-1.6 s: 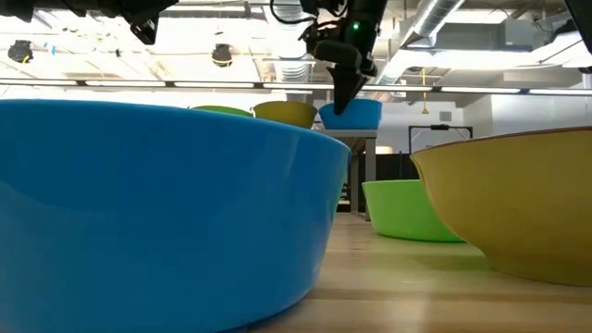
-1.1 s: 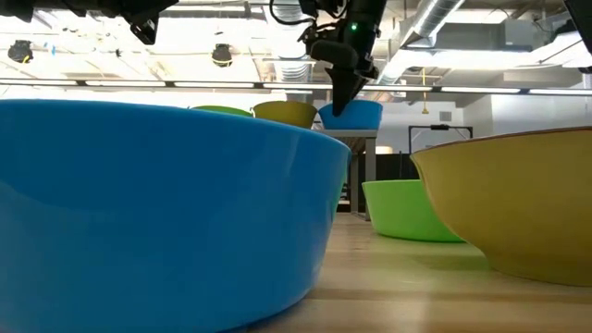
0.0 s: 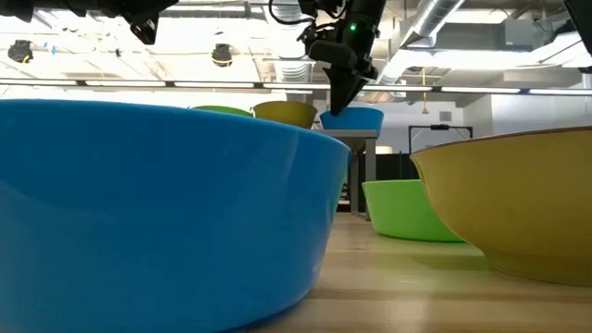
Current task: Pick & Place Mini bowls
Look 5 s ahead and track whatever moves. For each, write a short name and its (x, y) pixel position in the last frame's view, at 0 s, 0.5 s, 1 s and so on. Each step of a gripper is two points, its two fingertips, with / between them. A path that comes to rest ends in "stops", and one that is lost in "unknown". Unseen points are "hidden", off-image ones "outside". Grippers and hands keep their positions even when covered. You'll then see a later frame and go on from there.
green plastic bowl: (420, 210) (420, 210) (420, 210) (420, 210) (420, 210) (420, 210) (420, 210) (420, 210) (420, 210) (419, 210) (405, 210)
robot's right gripper: (333, 115)/(335, 115) (327, 111)/(330, 111) (328, 109)/(332, 108) (321, 93)/(326, 92) (316, 31)/(319, 35) (361, 43)/(358, 47) (412, 134)/(404, 135) (413, 176)/(408, 177) (404, 181)/(402, 183) (406, 198)/(403, 199) (382, 199)/(380, 200)

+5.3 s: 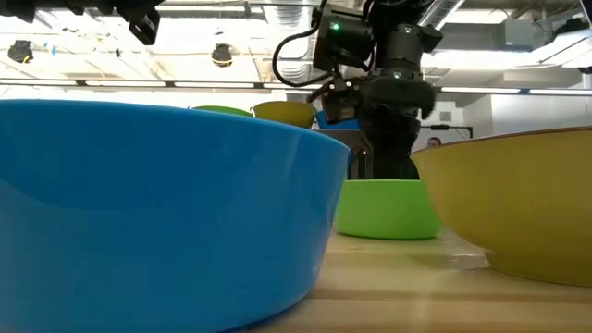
green plastic bowl: (386, 209) (309, 161) (272, 136) (271, 133) (269, 132) (268, 131) (266, 128) (262, 119) (248, 113) (219, 76) (187, 32)
robot's left gripper: outside outside outside outside (245, 61)/(233, 57) (249, 98)/(229, 97) (240, 111)/(225, 111) (227, 108)/(221, 108) (212, 105)/(211, 105) (177, 73)/(176, 72) outside
robot's right gripper: (376, 198)/(376, 198) (316, 148)/(316, 148) (300, 139)/(300, 139) (299, 138)/(299, 138) (297, 137)/(298, 137) (296, 136)/(296, 137) (296, 136)/(296, 136) (284, 120)/(284, 121) (281, 109)/(285, 116) (284, 107)/(288, 117) (306, 131)/(310, 136)

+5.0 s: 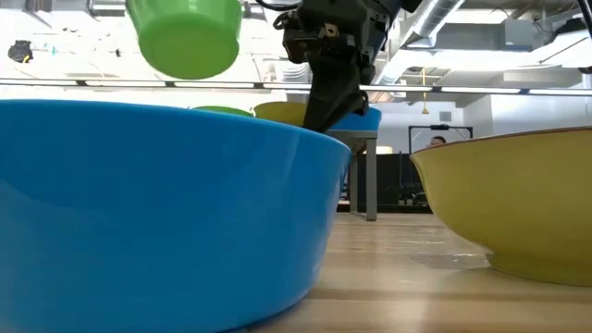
green plastic bowl: (186, 31) (197, 51) (206, 70) (213, 88) (219, 106) (217, 112) stops
robot's left gripper: outside (185, 24)/(184, 24) (200, 55)/(200, 55) (212, 66)/(212, 66) (217, 93)/(217, 93) (216, 95)/(215, 97) (222, 91)/(220, 92) (217, 50)/(213, 48) (179, 27)/(166, 15) (127, 6)/outside (43, 108)/(0, 88)
robot's right gripper: (307, 132)/(310, 137) (303, 125)/(306, 131) (292, 118)/(295, 125) (289, 117)/(292, 124) (283, 113)/(286, 120) stops

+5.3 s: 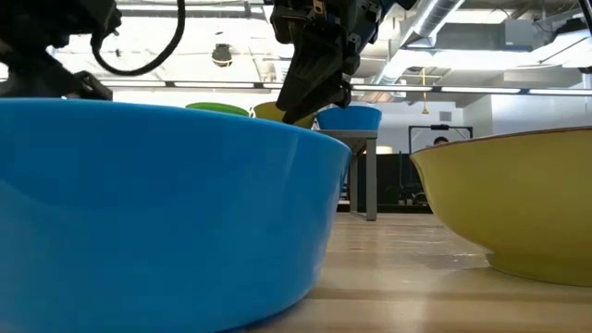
green plastic bowl: hidden hidden hidden hidden (53, 16) (102, 25) (163, 39) (190, 47) (202, 51) (215, 56) (217, 78)
robot's left gripper: (25, 151)/outside (28, 185)/outside outside outside (56, 104)/(54, 103) (144, 57)/(143, 56) (174, 65)/(174, 65) (181, 52)/(181, 51) (185, 36)/(185, 35) (192, 55)/(192, 55) (198, 87)/(198, 86)

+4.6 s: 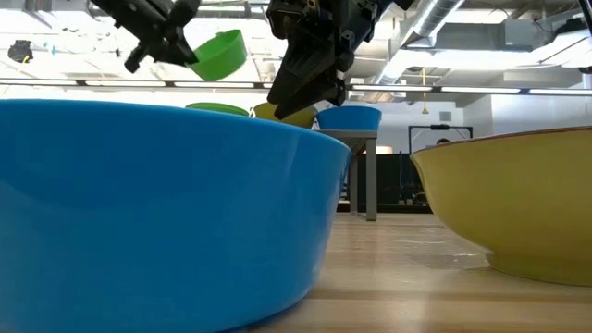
green plastic bowl: (217, 56) (217, 83) (211, 98) (209, 105) (209, 105) (210, 109) (210, 110) (210, 110) (216, 110) (220, 111) (221, 111)
robot's left gripper: (197, 64)/(197, 63) (197, 89)/(197, 88) (187, 98)/(189, 97) (190, 93)/(195, 90) (183, 65)/(183, 64) (197, 90)/(197, 89) (169, 82)/(169, 82) (162, 111)/(162, 111) (179, 114)/(180, 114) (186, 107)/(186, 107) (182, 67)/(182, 67)
robot's right gripper: (272, 103)/(277, 115) (272, 102)/(277, 115) (272, 103)/(277, 115) (272, 103)/(277, 115) (272, 103)/(277, 115) (272, 103)/(277, 115) (272, 103)/(277, 115) (270, 101)/(276, 114) (270, 101)/(276, 114) (270, 101)/(276, 114) (302, 96)/(303, 114)

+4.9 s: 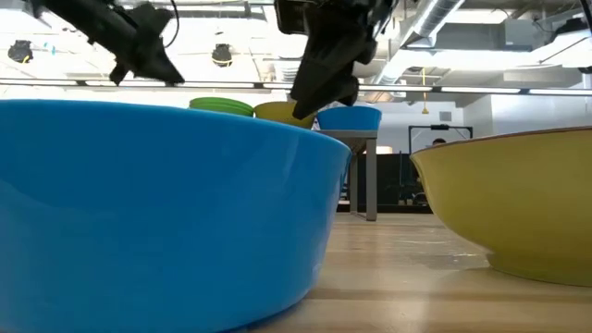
yellow bowl with brown rim: (560, 203) (560, 203) (560, 203) (559, 203) (549, 201) (528, 199) (467, 159) (359, 81) (307, 65) (287, 59) (286, 70)
robot's left gripper: (182, 80)/(182, 80) (181, 46)/(181, 46) (187, 47)/(186, 45) (201, 56)/(198, 50) (201, 55)/(199, 49) (202, 54)/(199, 48) (203, 52)/(200, 46) (203, 51)/(201, 45) (203, 52)/(201, 45) (203, 51)/(201, 45) (203, 57)/(200, 51)
robot's right gripper: (295, 99)/(297, 115) (377, 95)/(371, 119) (464, 103)/(453, 129) (480, 148)/(470, 162) (495, 199)/(486, 207) (491, 216)/(487, 219) (436, 186)/(436, 187) (353, 87)/(353, 87) (322, 74)/(322, 74) (302, 76)/(302, 76) (308, 71)/(309, 71)

